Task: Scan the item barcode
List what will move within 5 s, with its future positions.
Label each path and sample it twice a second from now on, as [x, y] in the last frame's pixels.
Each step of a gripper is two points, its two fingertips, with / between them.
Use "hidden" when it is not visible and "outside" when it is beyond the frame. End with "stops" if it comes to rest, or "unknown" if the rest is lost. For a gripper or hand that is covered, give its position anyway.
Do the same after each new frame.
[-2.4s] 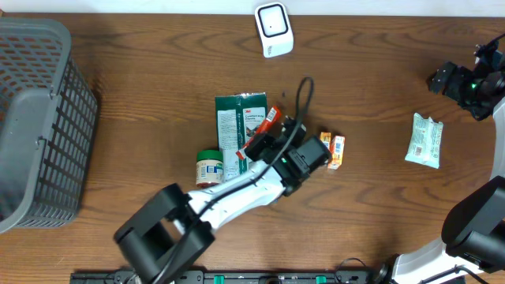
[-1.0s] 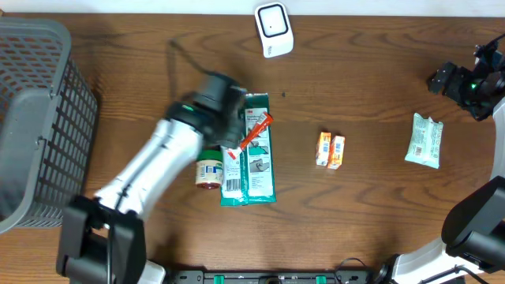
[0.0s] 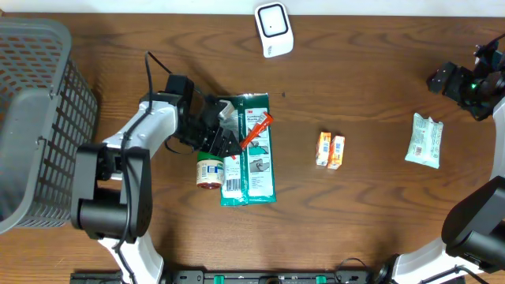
red stick sachet: [250, 136] [251, 136] [252, 137] [253, 137] [254, 137] [238, 127] [238, 116] [241, 105] [250, 99] [251, 77] [257, 72]
robot's left gripper: [224, 146]/[241, 152] [229, 147]/[243, 152] [235, 151]/[247, 155] [240, 153]/[248, 157] [240, 153]/[248, 157] [236, 148]/[237, 148] [235, 131]/[236, 132] [226, 120]/[227, 121] [244, 115]/[245, 116] [250, 69]/[251, 70] [264, 71]/[265, 72]

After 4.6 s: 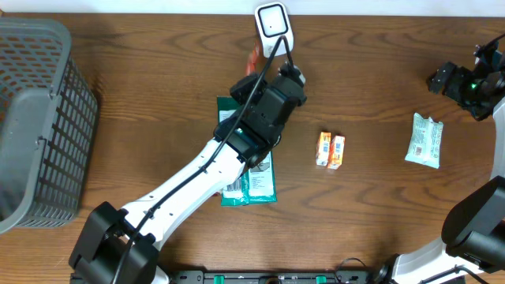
red stick sachet: [251, 72] [259, 73] [250, 33] [268, 43] [266, 31] [270, 34] [269, 34] [270, 37] [275, 61] [286, 114] [290, 135]
robot's left gripper: [252, 73]/[253, 74] [265, 65]/[265, 66] [254, 31]/[255, 32] [270, 38]/[271, 39] [267, 35]/[267, 36] [267, 48]/[267, 49] [259, 52]/[259, 53] [258, 40]/[258, 41] [287, 33]/[288, 34] [330, 100]/[331, 100] [293, 104]/[312, 109]

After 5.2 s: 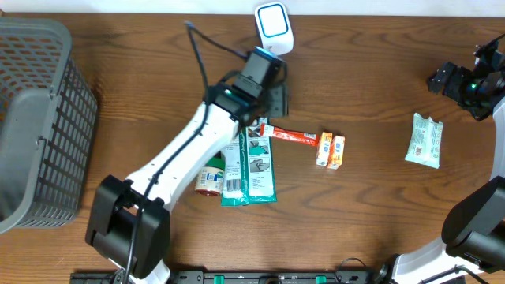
red stick sachet: [290, 135] [290, 135] [290, 135] [291, 134] [288, 133] [282, 131] [291, 116] [354, 116] [365, 150] [365, 159] [365, 159]
robot's left gripper: [258, 98]/[285, 97] [262, 121]/[290, 106] [277, 132]/[296, 114] [274, 136]/[289, 122] [277, 132]/[286, 123] [279, 129]/[280, 128] [271, 86]/[272, 85] [352, 109]/[354, 108] [382, 146]/[411, 144] [365, 132]/[397, 140] [217, 95]/[252, 89]

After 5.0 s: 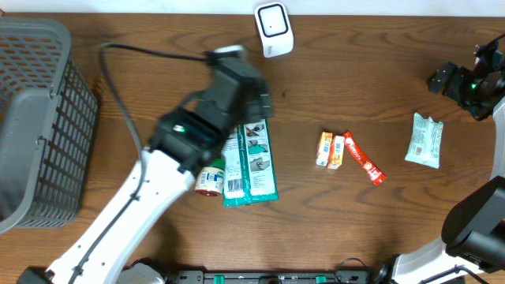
robot's left gripper: [226, 93]/[262, 88] [181, 106]/[219, 94] stops
robot's right gripper: [429, 80]/[462, 98] [429, 80]/[462, 98] [429, 80]/[462, 98] [429, 80]/[462, 98] [430, 79]/[463, 97] [421, 94]/[437, 107] [399, 138]/[408, 144] [355, 163]/[378, 172] [355, 163]/[376, 168] [360, 152]/[376, 149] [357, 161]/[370, 157]

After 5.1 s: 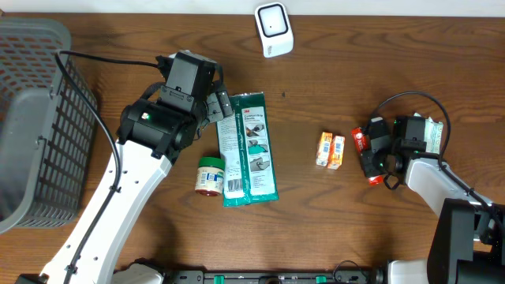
red stick sachet: [367, 156] [397, 157] [411, 157] stops
robot's left gripper: [180, 106]/[219, 94] [180, 106]/[219, 94] [180, 106]/[219, 94] [180, 106]/[219, 94] [180, 106]/[219, 94] [180, 106]/[219, 94] [180, 106]/[219, 94] [181, 103]/[220, 92] [176, 126]/[213, 116] [191, 155]/[227, 155] [196, 161]/[230, 164]
robot's right gripper: [363, 158]/[369, 156] [398, 153]/[405, 152] [400, 152]/[431, 152] [392, 120]/[431, 121] [396, 108]/[436, 113] [394, 120]/[433, 127] [392, 125]/[431, 132] stops

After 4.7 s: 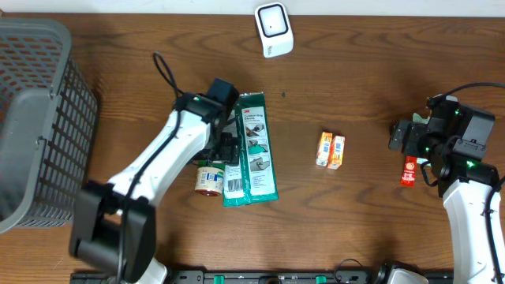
small jar with green lid: [210, 176] [210, 176] [210, 176] [212, 170] [196, 140] [178, 135] [189, 136] [193, 141] stops
robot's left gripper: [193, 160]/[228, 161] [197, 162]/[230, 165] [196, 167]/[229, 171] [202, 163]/[226, 165] [173, 120]/[201, 117] [153, 133]/[180, 124] [172, 131]/[197, 126] [174, 127]/[204, 121] [159, 129]/[193, 122] [139, 113]/[179, 110] [159, 130]/[170, 129]

